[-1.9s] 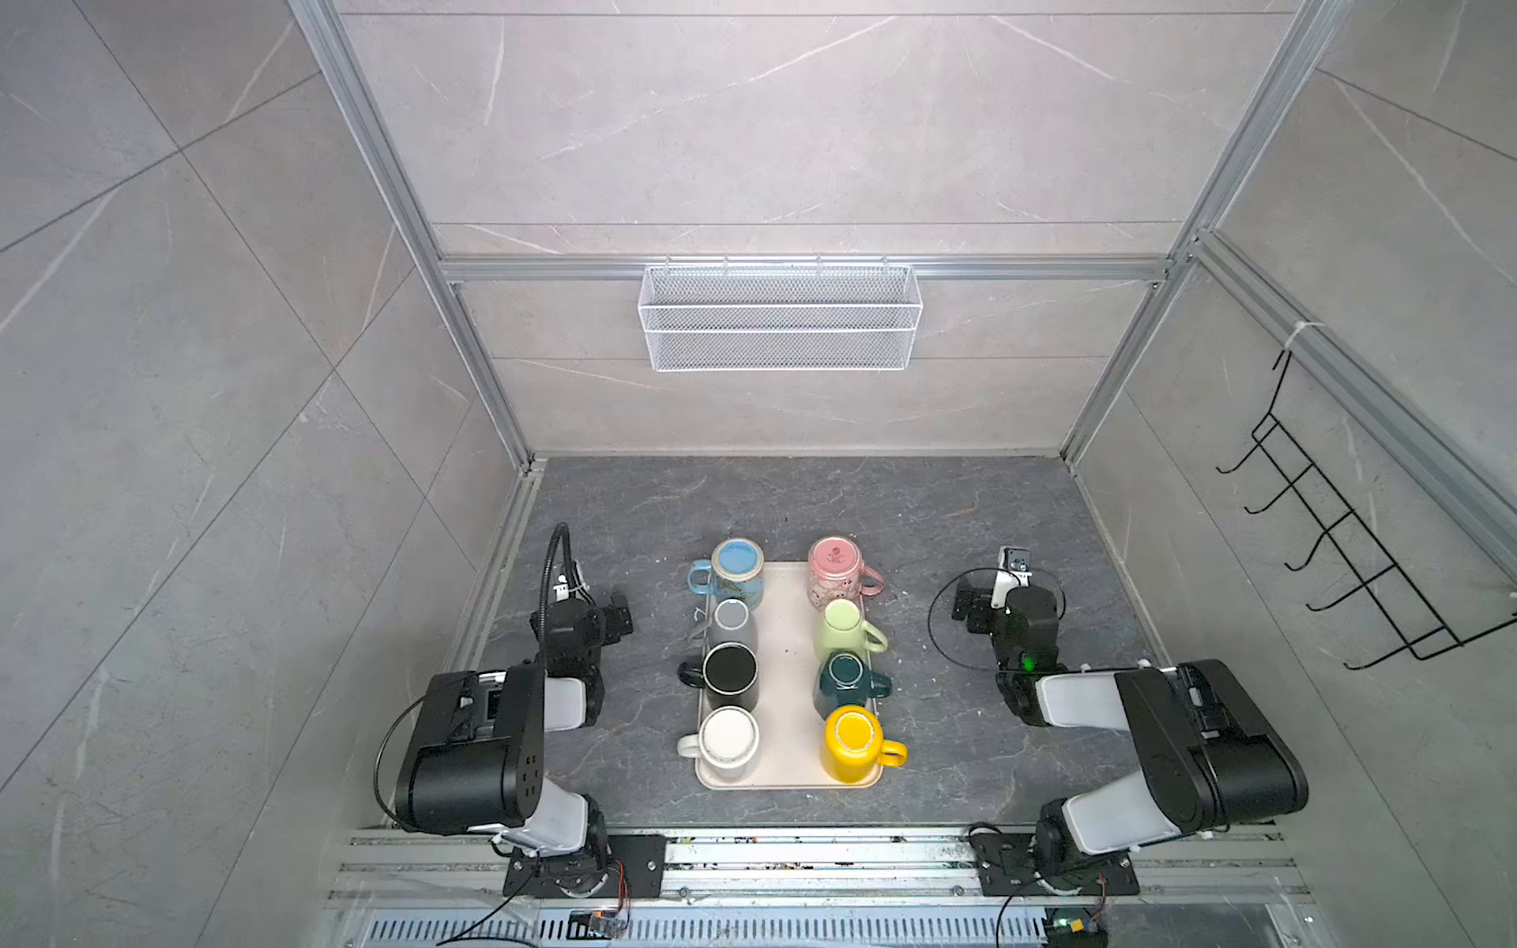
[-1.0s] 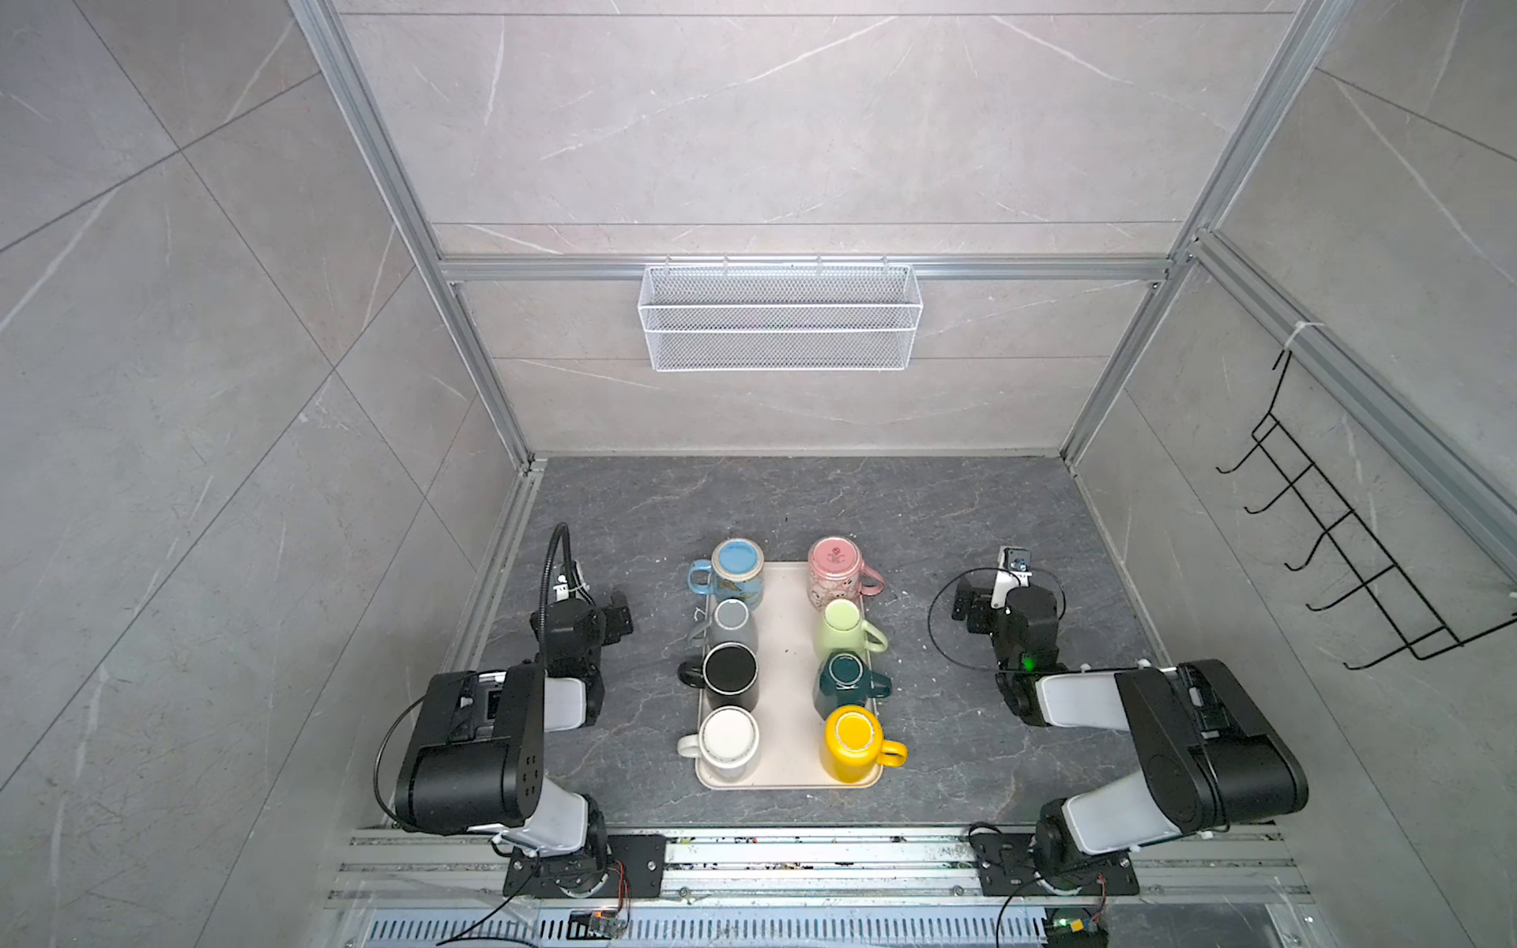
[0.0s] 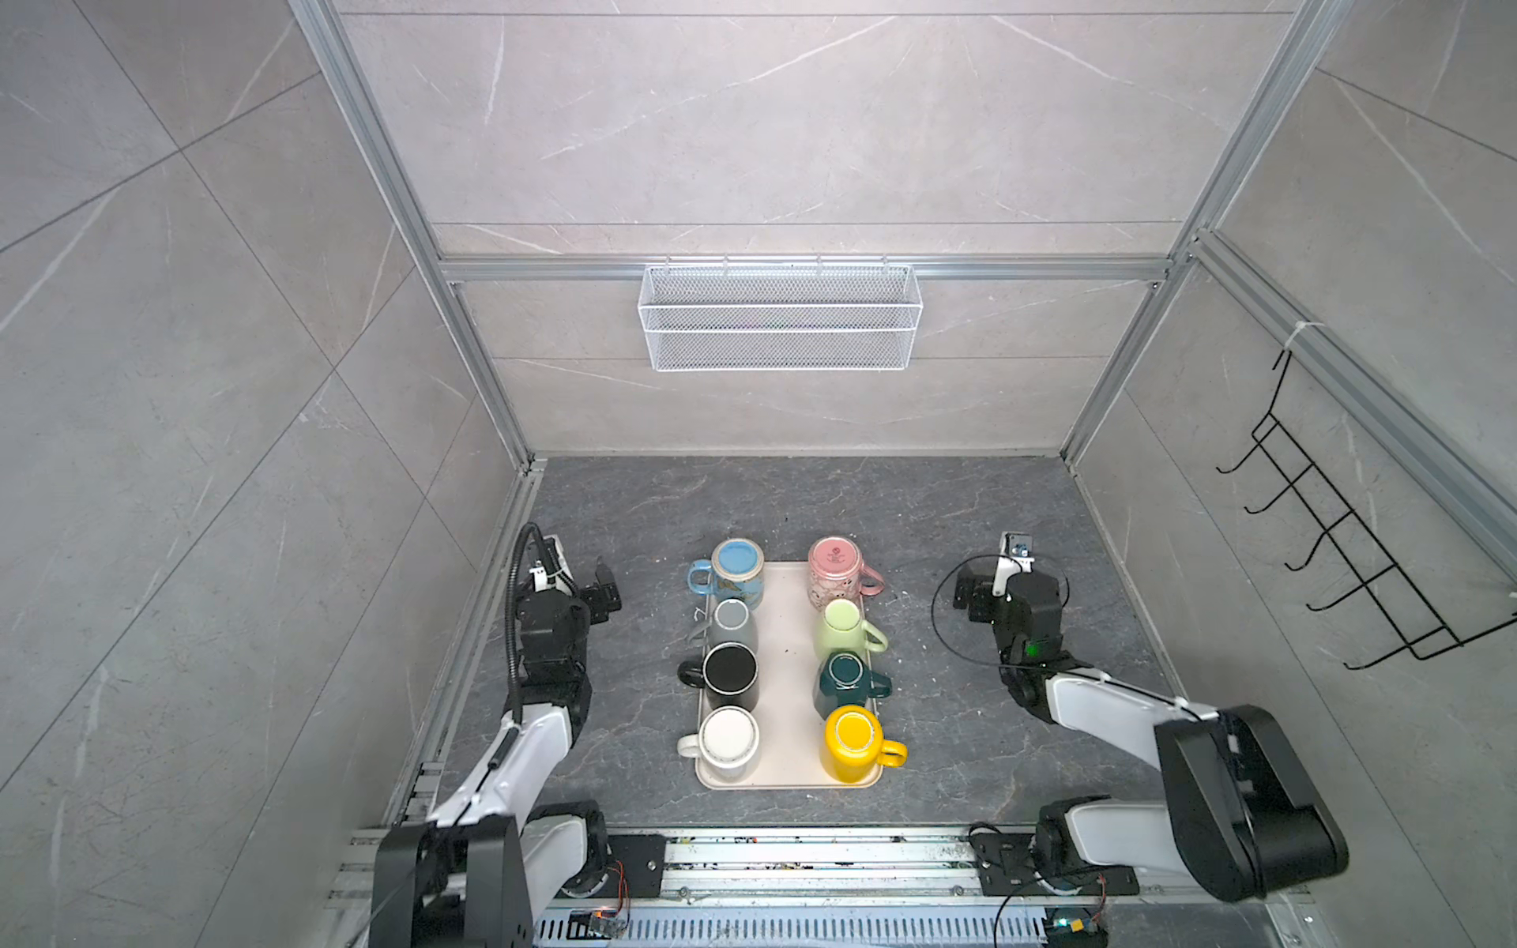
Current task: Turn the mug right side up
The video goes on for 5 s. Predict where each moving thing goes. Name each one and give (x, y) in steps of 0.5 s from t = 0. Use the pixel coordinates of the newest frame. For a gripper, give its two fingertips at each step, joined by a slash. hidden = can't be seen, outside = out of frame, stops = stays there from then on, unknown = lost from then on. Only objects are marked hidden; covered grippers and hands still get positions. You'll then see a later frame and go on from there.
robot's left gripper: (537, 573)/(597, 559) (523, 582)/(563, 547) (534, 635)/(554, 594) (532, 644)/(550, 601) (532, 645)/(549, 602) (530, 646)/(546, 602) (528, 647)/(545, 605) (523, 651)/(539, 608) (525, 652)/(541, 609) (571, 603)/(596, 571) (659, 523)/(691, 519)
robot's right gripper: (966, 565)/(1027, 569) (943, 520)/(992, 532) (915, 544)/(933, 572) (879, 562)/(879, 594) (871, 556)/(868, 582) (869, 556)/(867, 578) (866, 553)/(864, 567) (854, 538)/(853, 543) (862, 531)/(862, 534) (834, 510)/(837, 510) (787, 577)/(790, 574)

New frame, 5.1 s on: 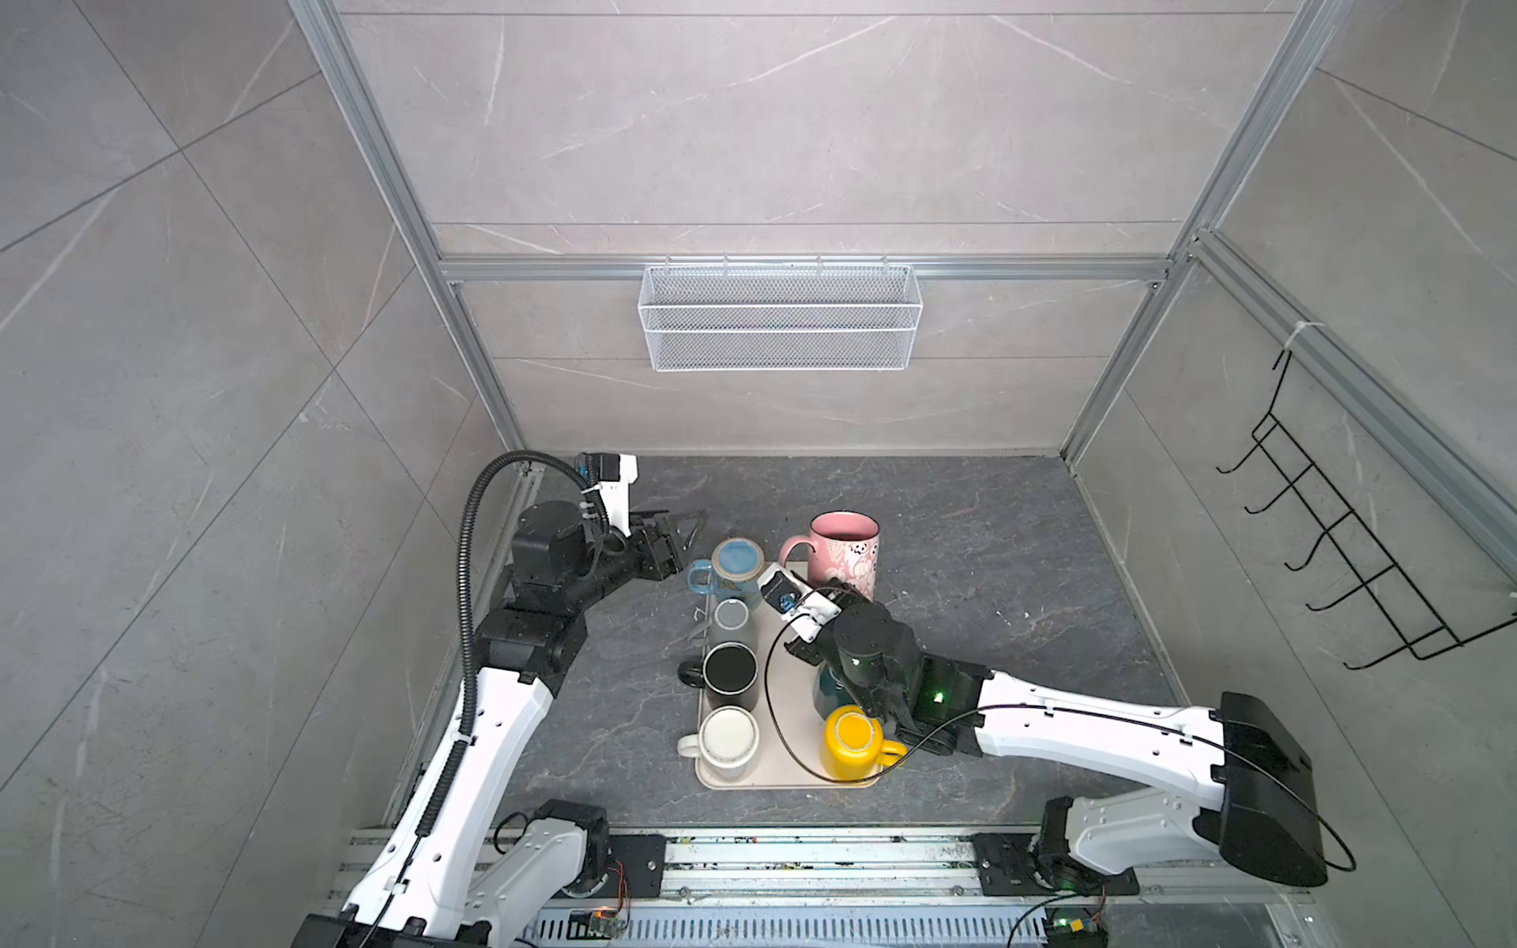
pink patterned mug: (841, 555) (814, 559) (807, 560) (802, 562) (799, 560) (796, 558) (785, 550) (758, 540) (722, 529) (683, 495) (647, 486)
robot's left gripper: (668, 511)/(701, 515) (718, 538)/(741, 565) (742, 561)/(758, 590) (748, 567)/(761, 589) (746, 567)/(762, 590) (749, 567)/(755, 576) (748, 569)/(754, 576) (729, 563)/(738, 569) (699, 548)/(709, 552) (663, 515)/(675, 518) (634, 502)/(645, 502)
robot's right gripper: (788, 577)/(791, 573) (761, 582)/(764, 578) (753, 585)/(755, 582) (751, 586)/(752, 583) (748, 587)/(751, 584) (747, 587)/(749, 584) (747, 590)/(753, 581) (748, 588)/(770, 563) (781, 586)/(823, 557) (838, 533)/(903, 512) (836, 521)/(887, 520)

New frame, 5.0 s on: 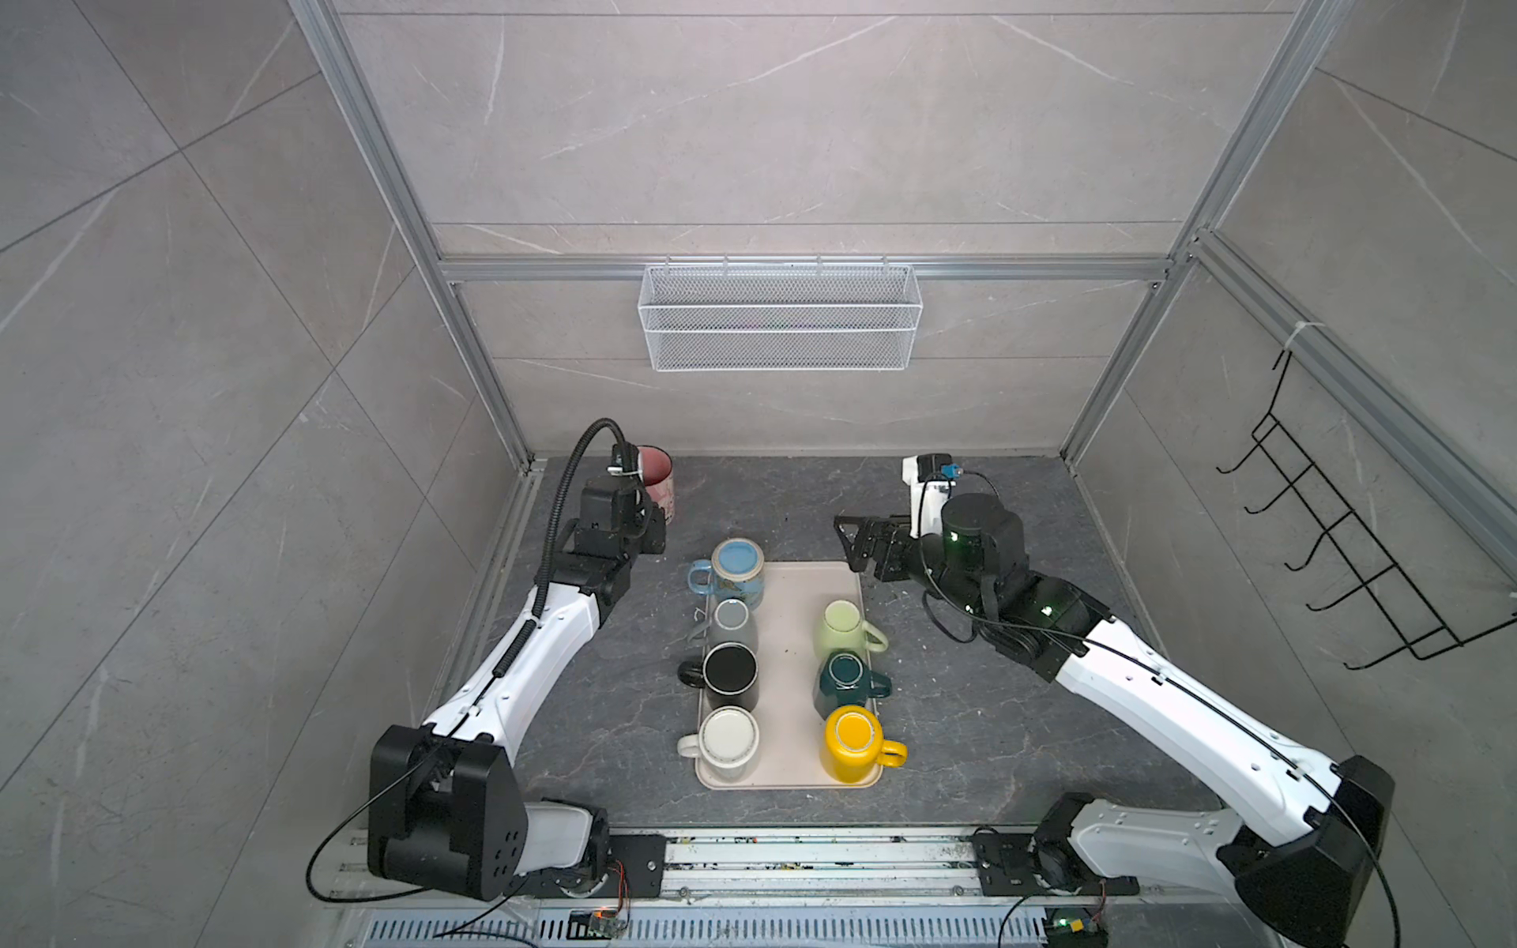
robot's left gripper: (635, 502)/(645, 502) (641, 509)/(651, 508) (641, 511)/(650, 510) (649, 514)/(657, 513) (649, 513)/(658, 512) (645, 508)/(664, 505) (617, 487)/(648, 478) (628, 553)/(635, 522) (685, 579)/(683, 547) (694, 585)/(691, 557) (699, 584)/(696, 557)
robot's right gripper: (836, 521)/(887, 519) (825, 530)/(851, 546) stops

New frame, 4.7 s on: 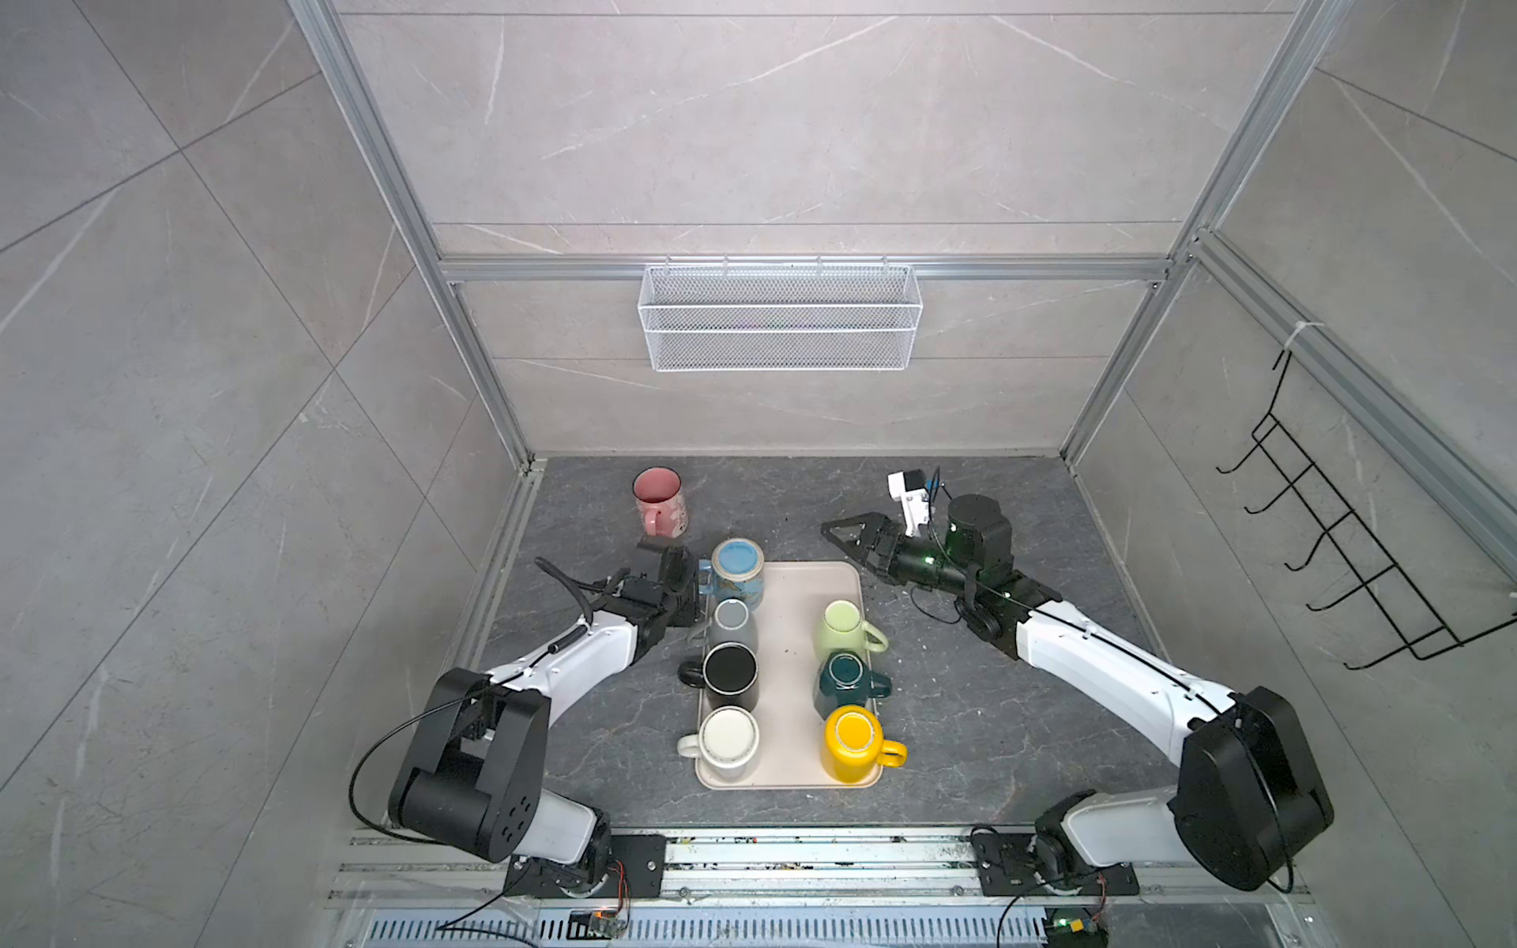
blue mug with yellow interior: (735, 571) (737, 570) (740, 569) (740, 569) (740, 569) (741, 569) (742, 569) (751, 569) (745, 525) (762, 525) (781, 528)
robot's left gripper: (696, 586)/(694, 559) (703, 577)/(700, 550) (706, 575)/(702, 544) (699, 569)/(693, 533) (712, 570)/(706, 534) (711, 565)/(705, 532) (716, 550)/(712, 533) (725, 541)/(722, 530) (724, 499)/(726, 491) (766, 489)/(774, 490) (809, 562)/(818, 570)

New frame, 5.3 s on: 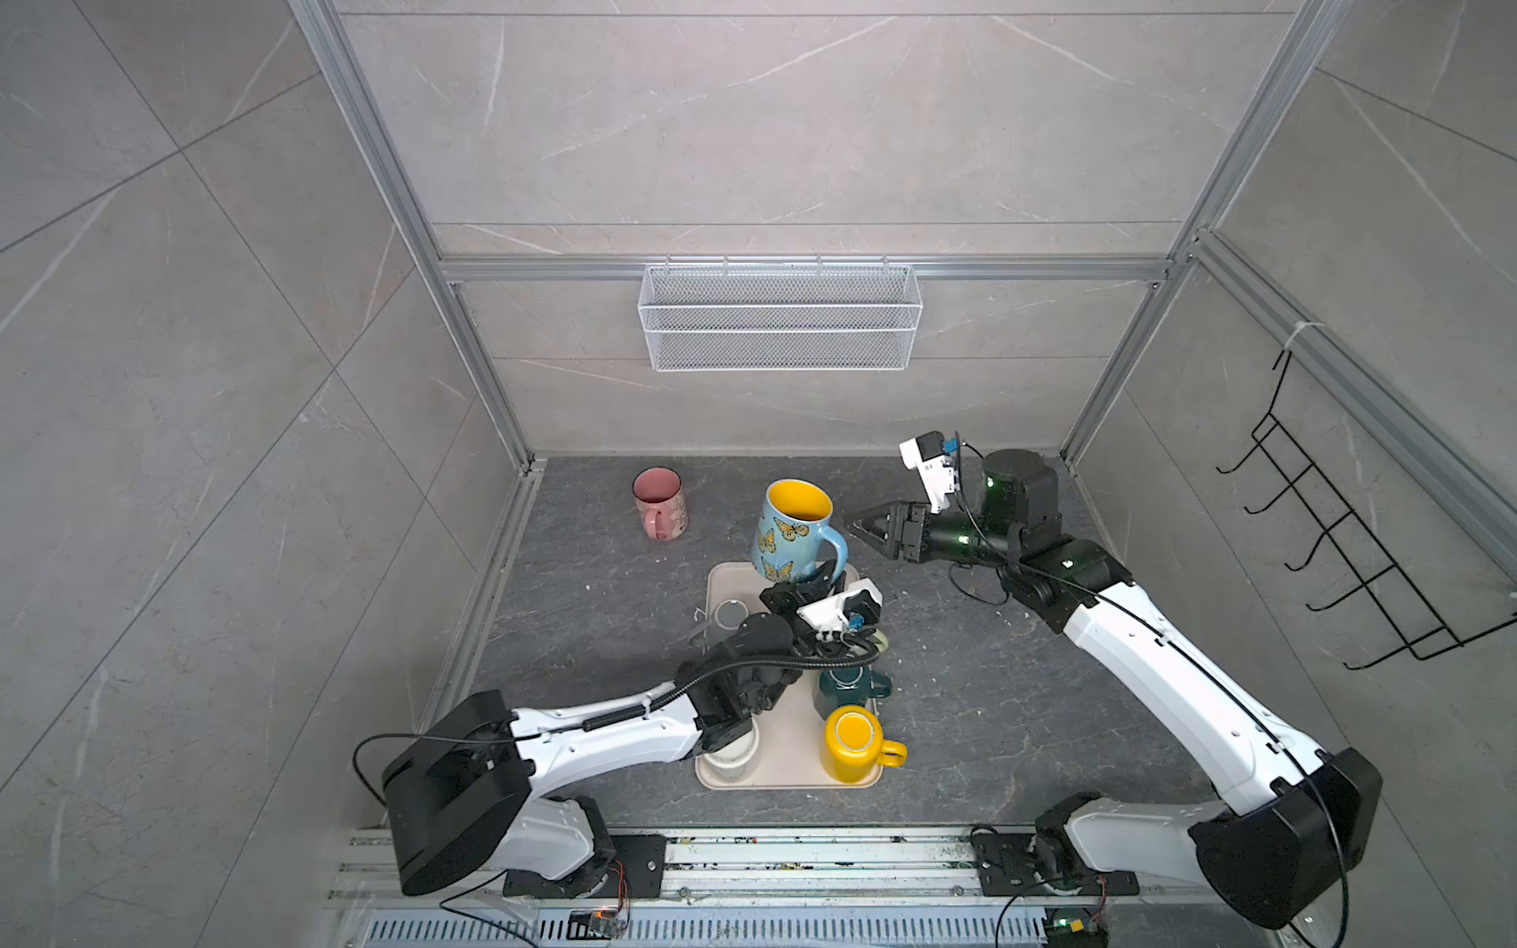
blue mug with yellow interior: (794, 531) (794, 524) (796, 529) (807, 529) (817, 520) (798, 508) (755, 502) (727, 503) stops
robot's left gripper: (836, 557)/(843, 565) (837, 550)/(843, 557) (843, 558)/(849, 565) (850, 567)/(855, 574) (838, 550)/(856, 573) (734, 518)/(785, 538) (702, 556)/(752, 560) (632, 578)/(679, 572) (620, 581)/(667, 574) stops
robot's right gripper: (845, 522)/(862, 521) (853, 542)/(875, 532) (823, 565)/(845, 552) (834, 560)/(843, 556) (833, 552)/(842, 548) (834, 534)/(845, 531) (760, 517)/(771, 516) (719, 511)/(730, 511) (723, 530)/(733, 530) stops

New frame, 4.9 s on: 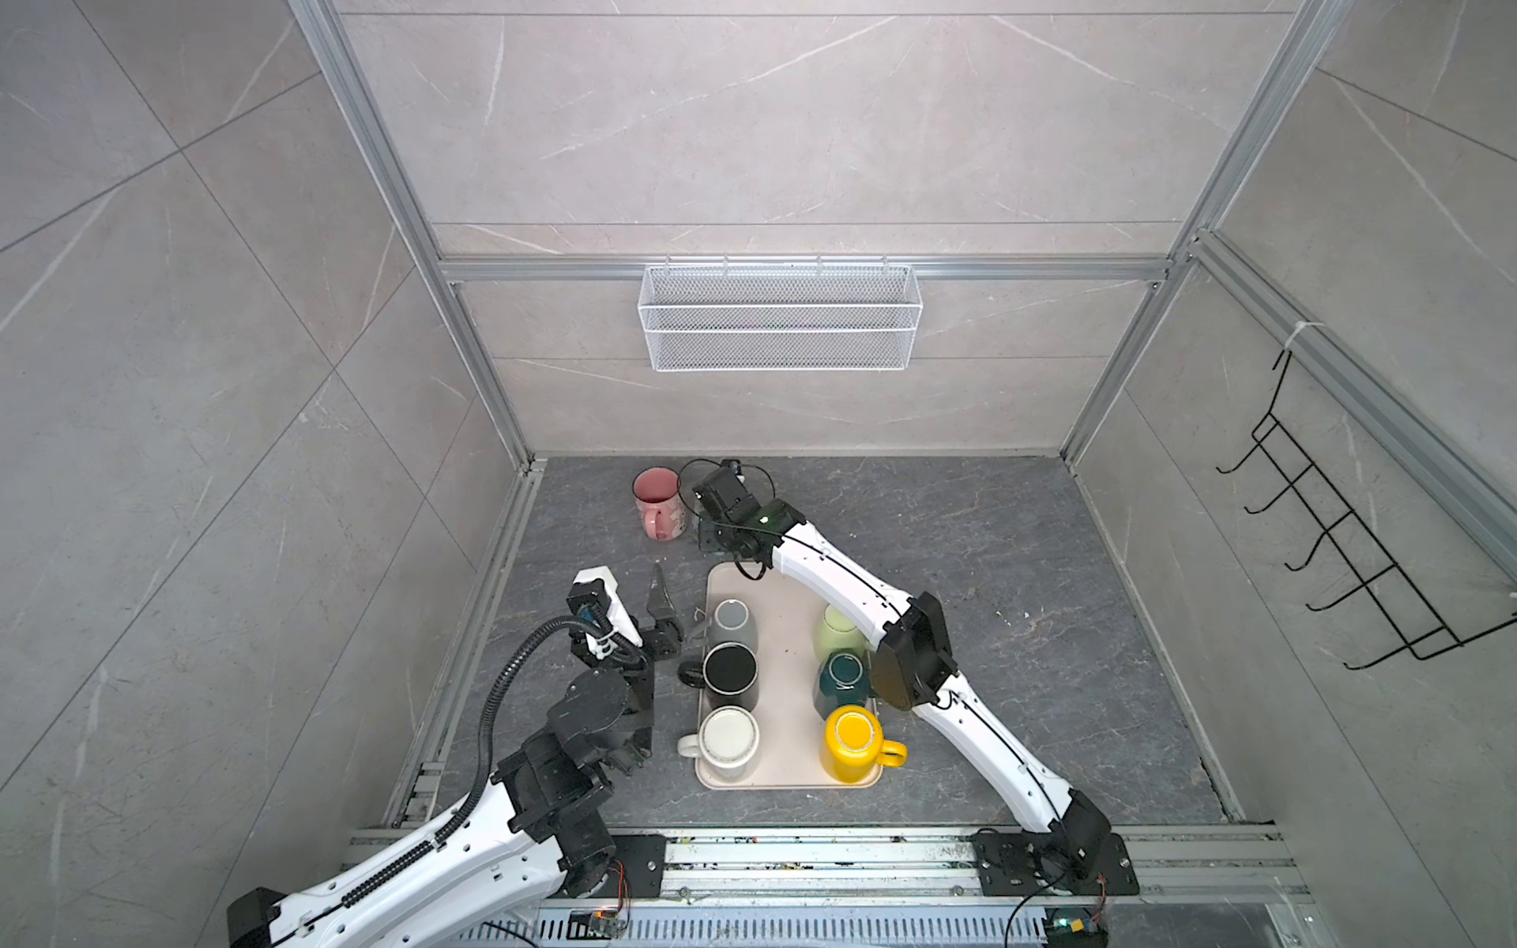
robot's right gripper: (713, 526)/(723, 526) (712, 526)/(723, 526) (700, 514)/(716, 514) (696, 516)/(712, 517) (687, 513)/(722, 513) (755, 496)/(798, 494) (882, 548)/(912, 563) (924, 603)/(935, 630) (876, 606)/(880, 637) (865, 603)/(867, 633) (865, 606)/(866, 629)

